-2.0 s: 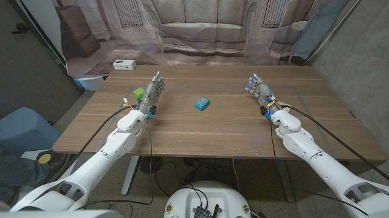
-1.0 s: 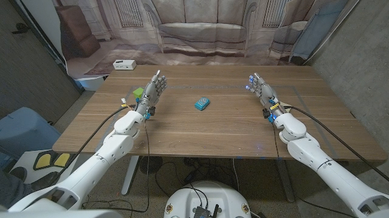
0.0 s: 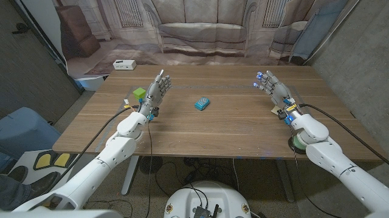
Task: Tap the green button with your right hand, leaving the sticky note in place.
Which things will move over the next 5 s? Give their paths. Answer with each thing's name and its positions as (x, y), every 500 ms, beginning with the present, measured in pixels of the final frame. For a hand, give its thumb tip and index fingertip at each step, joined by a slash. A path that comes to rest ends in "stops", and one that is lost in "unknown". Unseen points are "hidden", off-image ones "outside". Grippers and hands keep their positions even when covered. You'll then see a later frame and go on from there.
right robot hand: (268, 71)/(259, 73) (272, 72)/(263, 73) (277, 73)/(267, 74) (282, 76)/(271, 77) (288, 79)/(277, 79) (295, 82)/(283, 81) (302, 84)/(289, 83) (309, 87)/(296, 86) (315, 92)/(301, 90) (321, 97)/(307, 94) (329, 103)/(313, 99)

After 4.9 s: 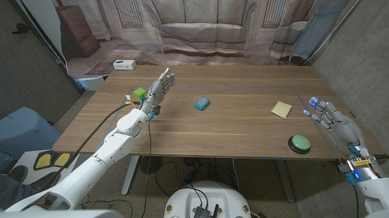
right robot hand: (328, 102)/(312, 99) (332, 109)/(317, 103) (329, 112)/(316, 106) (323, 113)/(312, 107) (318, 114)/(311, 108) (314, 118)/(313, 109) (310, 121)/(314, 110) (307, 124)/(315, 112) (304, 126)/(315, 113) (299, 128)/(313, 113) (296, 130)/(310, 114)

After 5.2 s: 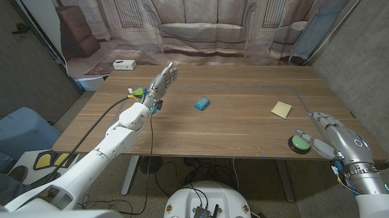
right robot hand: (296, 130)/(309, 114) (292, 135)/(303, 118) (291, 139)/(301, 123) (292, 142)/(300, 127) (291, 143)/(300, 129) (291, 145)/(299, 131) (290, 147)/(298, 133) (290, 148)/(296, 135) (290, 150)/(296, 137) stops

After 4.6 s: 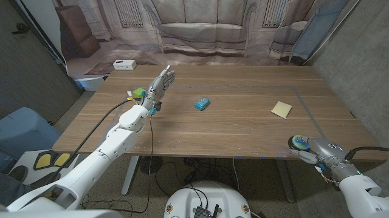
right robot hand: (291, 152)/(295, 140) (291, 152)/(296, 140) (291, 152)/(296, 140) (291, 152)/(296, 140) (291, 152)/(296, 141) (290, 151)/(295, 139) (289, 148)/(296, 136) (290, 144)/(298, 133) (291, 140)/(300, 129) (292, 136)/(302, 125) (292, 131)/(301, 121)

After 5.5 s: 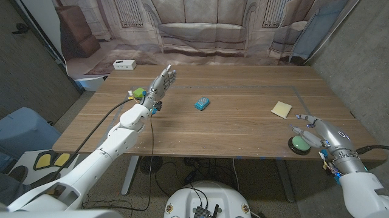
left robot hand: (170, 65)/(175, 71) (171, 64)/(176, 70) (171, 64)/(176, 71) (171, 66)/(177, 72) (170, 66)/(176, 72) (169, 66)/(175, 72) (167, 65)/(173, 71) (165, 65)/(172, 72) (164, 66)/(170, 72) stops
right robot hand: (289, 125)/(296, 116) (286, 120)/(292, 110) (282, 115)/(287, 106) (279, 109)/(283, 101) (275, 102)/(277, 94) (272, 96)/(272, 90) (268, 91)/(267, 86) (264, 88)/(262, 84) (260, 85)/(257, 82) (257, 83)/(255, 80) (256, 80)/(253, 78)

